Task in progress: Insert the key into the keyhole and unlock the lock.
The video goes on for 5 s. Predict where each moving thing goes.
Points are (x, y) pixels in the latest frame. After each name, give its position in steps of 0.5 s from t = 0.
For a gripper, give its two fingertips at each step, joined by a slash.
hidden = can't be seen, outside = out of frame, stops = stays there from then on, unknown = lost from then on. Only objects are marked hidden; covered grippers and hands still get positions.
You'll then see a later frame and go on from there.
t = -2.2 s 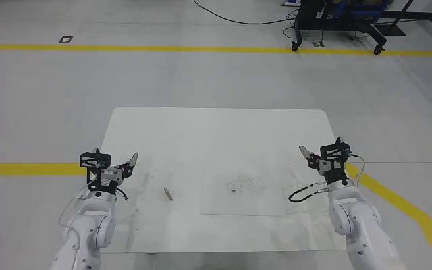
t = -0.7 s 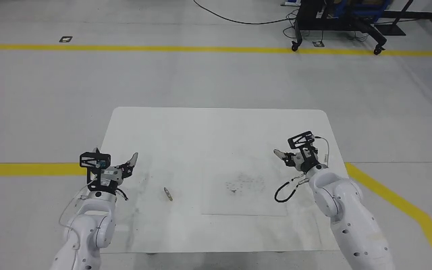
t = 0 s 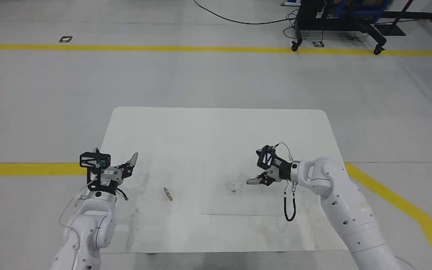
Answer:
small silver key: (234, 191) (234, 191) hidden hidden (237, 173) (232, 166) (226, 164) (221, 164) (208, 165) (201, 165) (198, 159)
robot's left gripper: (102, 147)/(145, 153) (102, 147)/(145, 153) (102, 147)/(145, 153) (102, 147)/(145, 153) (102, 147)/(145, 153) (102, 147)/(145, 153) (150, 134)/(168, 138) (155, 136)/(177, 140) (190, 154)/(187, 162) (201, 160)/(203, 169) (204, 165)/(206, 173)
robot's right gripper: (249, 187)/(261, 154) (237, 199)/(239, 176) (232, 191)/(232, 191) (237, 181)/(237, 181) (232, 175)/(232, 175) (239, 168)/(240, 168) (231, 163)/(231, 162) (228, 163)/(228, 163) (214, 162)/(214, 162) (207, 162)/(207, 162) (206, 160)/(206, 160)

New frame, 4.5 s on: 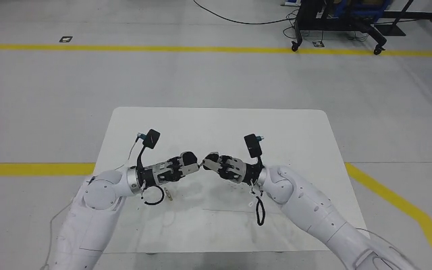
small silver key: (201, 165) (198, 159) (195, 153) (192, 148) (199, 161) (205, 173) (210, 183) (211, 183) (219, 177) (242, 155) (242, 155)
robot's left gripper: (201, 160)/(203, 169) (204, 165)/(206, 173) (205, 165)/(205, 165) (196, 151)/(196, 151) (191, 143)/(191, 143) (208, 177)/(208, 177) (213, 184)/(213, 184) (212, 183)/(212, 183) (206, 169)/(212, 182) (195, 159)/(207, 183) (164, 164)/(181, 205)
robot's right gripper: (207, 162)/(207, 162) (206, 160)/(206, 160) (206, 163)/(206, 163) (209, 176)/(207, 155) (212, 181)/(210, 153) (222, 183)/(224, 161) (213, 184)/(214, 175) (214, 184)/(214, 183) (220, 178)/(220, 177) (249, 157)/(249, 157) (249, 157)/(249, 157)

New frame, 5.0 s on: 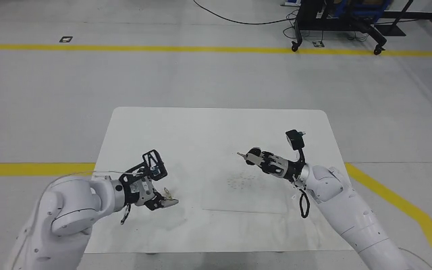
robot's left gripper: (164, 164)/(181, 205) (159, 166)/(177, 207) (159, 166)/(177, 207) (159, 166)/(177, 207) (159, 166)/(177, 207) (159, 166)/(177, 207) (159, 164)/(171, 207) (170, 169)/(167, 211) (173, 179)/(170, 200) (171, 188)/(171, 189) (174, 190)/(174, 190)

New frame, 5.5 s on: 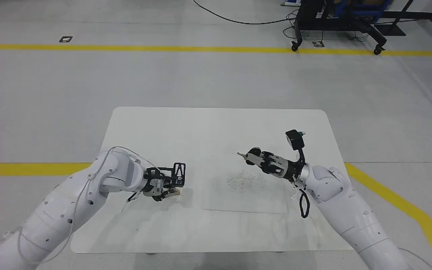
small silver key: (242, 155) (242, 155) (242, 155) (243, 151) (245, 146) (239, 144) (227, 144) (221, 142) (214, 148) (215, 155) (213, 153)
brass padlock: (173, 192) (172, 192) (179, 181) (186, 176) (191, 162) (195, 145) (200, 143) stops
robot's left gripper: (177, 186)/(176, 195) (176, 188)/(176, 188) (181, 179)/(181, 179) (198, 160)/(198, 160) (205, 154)/(205, 154) (204, 143)/(204, 143) (211, 139)/(211, 138) (212, 143)/(212, 143) stops
robot's right gripper: (249, 157)/(249, 157) (249, 157)/(249, 157) (249, 157)/(249, 157) (252, 151)/(251, 151) (248, 147)/(248, 147) (254, 145)/(254, 145) (234, 146)/(234, 146) (230, 138)/(230, 138) (218, 153)/(218, 152) (215, 162)/(215, 161) (213, 156)/(213, 156)

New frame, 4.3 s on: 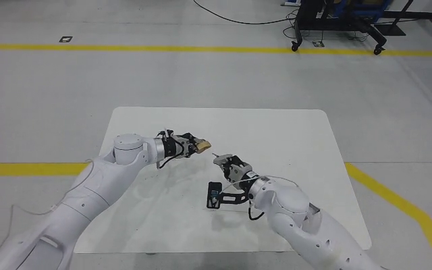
small silver key: (216, 155) (214, 154) (212, 152) (211, 151) (208, 151) (207, 151) hidden (213, 150) (217, 154) hidden (226, 136)
brass padlock: (202, 145) (203, 145) (203, 145) (204, 144) (204, 145) (204, 145) (204, 145) (208, 146) (214, 148) (218, 144) (218, 140)
robot's left gripper: (210, 145)/(210, 145) (210, 143)/(210, 142) (210, 144)/(210, 143) (210, 145)/(210, 145) (210, 145)/(210, 145) (210, 146)/(210, 145) (210, 145)/(210, 145) (217, 143)/(217, 142) (221, 148)/(221, 147) (222, 149)/(223, 149) (222, 142)/(222, 142)
robot's right gripper: (219, 160)/(219, 160) (212, 160)/(212, 159) (213, 155)/(213, 155) (212, 154)/(212, 153) (210, 154)/(210, 154) (208, 153)/(208, 153) (201, 179)/(212, 141) (215, 193)/(224, 159) (215, 163)/(215, 163) (218, 155)/(218, 155) (216, 169)/(227, 142)

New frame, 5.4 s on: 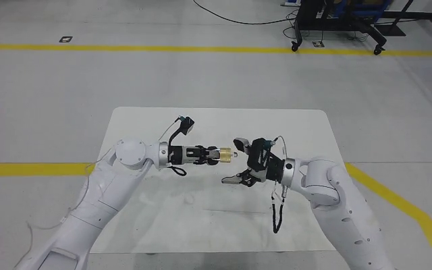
small silver key: (233, 155) (229, 153) (226, 149) (226, 148) (226, 150) (224, 152) (223, 151) (228, 148) (225, 166) (222, 181) (218, 185)
brass padlock: (223, 155) (219, 149) (217, 144) (217, 143) (217, 145) (217, 146) (215, 146) (219, 143) (220, 159) (221, 172) (219, 177)
robot's left gripper: (225, 157)/(225, 157) (224, 153)/(224, 153) (221, 143)/(221, 143) (221, 143)/(221, 142) (222, 144)/(222, 144) (221, 145)/(222, 145) (221, 144)/(221, 144) (221, 142)/(221, 142) (220, 146)/(220, 145) (224, 173)/(225, 173) (210, 161)/(233, 157)
robot's right gripper: (224, 186)/(238, 143) (218, 194)/(230, 152) (220, 185)/(238, 141) (221, 167)/(234, 143) (228, 162)/(234, 146) (227, 154)/(228, 154) (224, 156)/(224, 156) (229, 152)/(229, 152) (242, 162)/(258, 139) (280, 153)/(297, 129) (280, 153)/(297, 129)

